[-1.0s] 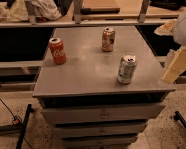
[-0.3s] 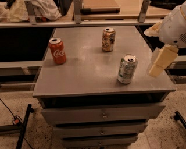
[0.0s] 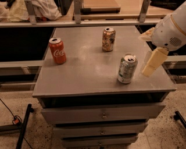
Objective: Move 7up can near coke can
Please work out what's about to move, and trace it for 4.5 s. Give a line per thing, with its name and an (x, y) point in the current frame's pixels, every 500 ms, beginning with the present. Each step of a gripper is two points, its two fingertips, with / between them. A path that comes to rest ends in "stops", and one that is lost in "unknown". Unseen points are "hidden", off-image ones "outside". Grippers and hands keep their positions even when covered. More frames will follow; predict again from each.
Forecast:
silver-green 7up can: (127, 69) (127, 69) (127, 69) (122, 66) (112, 56) (97, 49) (84, 51) (75, 54) (71, 58) (71, 58)
robot gripper with yellow fingers: (144, 74)/(139, 38) (136, 76)/(132, 46) (126, 74)/(125, 56) (120, 69)/(120, 54) (111, 59)/(110, 45) (94, 52)/(95, 38) (81, 53)/(82, 39) (72, 57)/(72, 43) (67, 60)/(68, 47) (72, 63)/(73, 37)

